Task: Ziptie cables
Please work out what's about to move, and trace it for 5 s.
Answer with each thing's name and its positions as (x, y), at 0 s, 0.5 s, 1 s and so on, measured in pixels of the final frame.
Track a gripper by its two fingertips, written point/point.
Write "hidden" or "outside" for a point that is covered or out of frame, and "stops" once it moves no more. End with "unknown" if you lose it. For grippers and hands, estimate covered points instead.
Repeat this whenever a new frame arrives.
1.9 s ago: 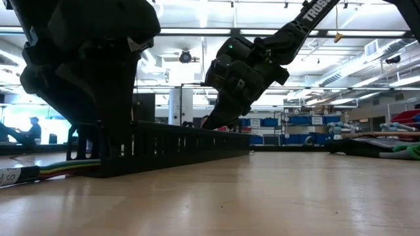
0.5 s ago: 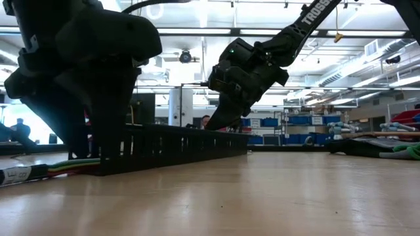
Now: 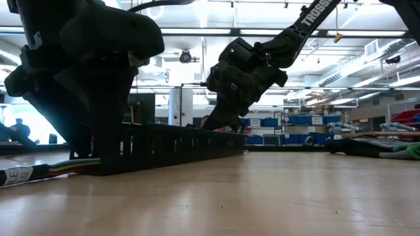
black slotted cable duct: (158, 147) (159, 147) (160, 147) (161, 146) (159, 146) (157, 146) (170, 146) (178, 146) stops
multicoloured wire bundle with taped end: (117, 163) (118, 163) (119, 163) (119, 163) (117, 163) (115, 164) (133, 162) (150, 161) (153, 161) stops
robot's left gripper: (90, 154)/(110, 154) (91, 155)/(111, 155) (92, 155)/(113, 155) (92, 155)/(112, 155) (92, 156)/(113, 155) (91, 156)/(112, 156) (98, 149)/(122, 148) (52, 128)/(79, 117) (83, 157)/(133, 148) (106, 162)/(161, 154) (112, 149)/(163, 143)
robot's right gripper: (207, 135)/(207, 135) (202, 133)/(202, 133) (194, 98)/(194, 98) (208, 123)/(208, 123) (216, 136)/(216, 136) (208, 134)/(208, 134) (216, 137)/(216, 137) (221, 140)/(221, 140) stops

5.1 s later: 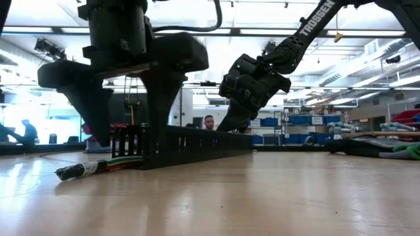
multicoloured wire bundle with taped end: (156, 160) (154, 160) (155, 160) (155, 160) (156, 160) (136, 162) (142, 162) (149, 161) stops
robot's left gripper: (110, 145)/(158, 141) (116, 144)/(155, 144) (126, 145)/(165, 144) (121, 147)/(157, 146) (118, 147)/(153, 147) (123, 147)/(155, 146) (118, 148)/(151, 147) (114, 149)/(148, 147) (117, 149)/(146, 147) (121, 148)/(150, 147) (116, 149)/(145, 148)

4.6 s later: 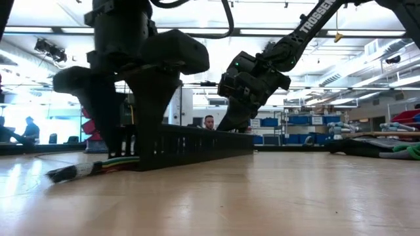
robot's left gripper: (119, 148)/(148, 147) (116, 149)/(145, 148) (116, 149)/(145, 148) (115, 149)/(143, 148) (118, 149)/(146, 147) (117, 149)/(145, 147) (116, 148)/(145, 148) (116, 137)/(150, 133) (39, 129)/(81, 122) (9, 115)/(66, 91) (145, 56)/(185, 28)
robot's right gripper: (223, 138)/(223, 138) (220, 139)/(220, 139) (221, 138)/(221, 138) (215, 133)/(215, 133) (214, 124)/(214, 124) (215, 132)/(215, 132) (216, 137)/(216, 137) (217, 138)/(217, 138) (214, 135)/(214, 135) (215, 108)/(215, 108) (225, 118)/(225, 118)

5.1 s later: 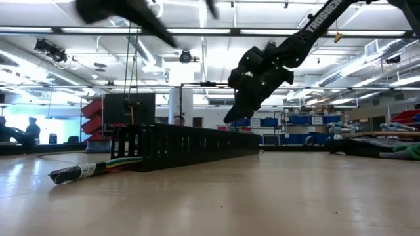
black slotted cable duct: (183, 146) (184, 146) (194, 145) (202, 145) stops
multicoloured wire bundle with taped end: (156, 161) (157, 161) (165, 157) (174, 156) stops
robot's left gripper: (174, 46)/(211, 20) (191, 57)/(227, 33) (164, 62)/(198, 45) (77, 46)/(112, 39) outside/(26, 97) (63, 124)/(64, 125) (55, 149)/(55, 149) (90, 159)/(90, 159) (94, 163)/(94, 163) stops
robot's right gripper: (225, 120)/(225, 120) (229, 131)/(229, 131) (267, 137)/(267, 137) (287, 108)/(287, 108) (299, 120)/(299, 120) (297, 120)/(297, 120) (294, 119)/(294, 119) (298, 131)/(298, 131) (291, 134)/(291, 134) (294, 134)/(294, 134) (304, 130)/(304, 130)

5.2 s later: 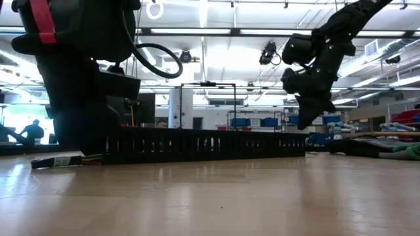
multicoloured wire bundle with taped end: (174, 156) (174, 156) (174, 156) (172, 156) (170, 156) (168, 157) (167, 156) (165, 157) (165, 157) (165, 157) (168, 157)
robot's left gripper: (96, 163)/(96, 163) (96, 163)/(96, 163) (96, 163)/(96, 163) (96, 163)/(96, 163) (96, 163)/(96, 163) (95, 163)/(95, 163) (93, 158)/(93, 158) (70, 117)/(71, 118) (111, 75)/(112, 75) (124, 120)/(124, 120) (108, 145)/(108, 145)
robot's right gripper: (300, 129)/(300, 129) (301, 133)/(301, 133) (296, 135)/(296, 135) (293, 134)/(293, 134) (290, 135)/(290, 135) (289, 134)/(289, 134) (295, 134)/(295, 134) (296, 125)/(296, 125) (284, 95)/(284, 95) (283, 110)/(283, 110) (290, 129)/(290, 129)

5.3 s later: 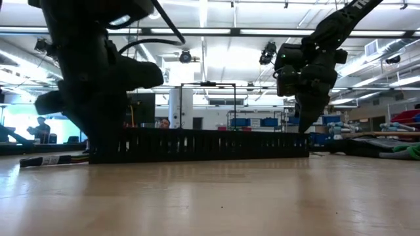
black slotted cable duct: (198, 145) (200, 144) (202, 144) (205, 144) (209, 145) stops
multicoloured wire bundle with taped end: (171, 157) (178, 155) (184, 155) (188, 155) (194, 155) (198, 155) stops
robot's left gripper: (114, 154)/(114, 154) (130, 153)/(130, 153) (130, 154)/(130, 154) (130, 155)/(130, 155) (129, 155)/(129, 155) (156, 96)/(156, 96) (217, 35)/(217, 35) (189, 7)/(189, 7) (139, 28)/(139, 28) (117, 43)/(117, 43) (107, 49)/(107, 49)
robot's right gripper: (300, 132)/(300, 132) (311, 133)/(311, 133) (303, 119)/(303, 119) (278, 135)/(278, 135) (295, 134)/(295, 134) (283, 92)/(283, 92) (300, 24)/(300, 24) outside (313, 22)/(313, 22) (304, 3)/(304, 3) (326, 4)/(326, 4)

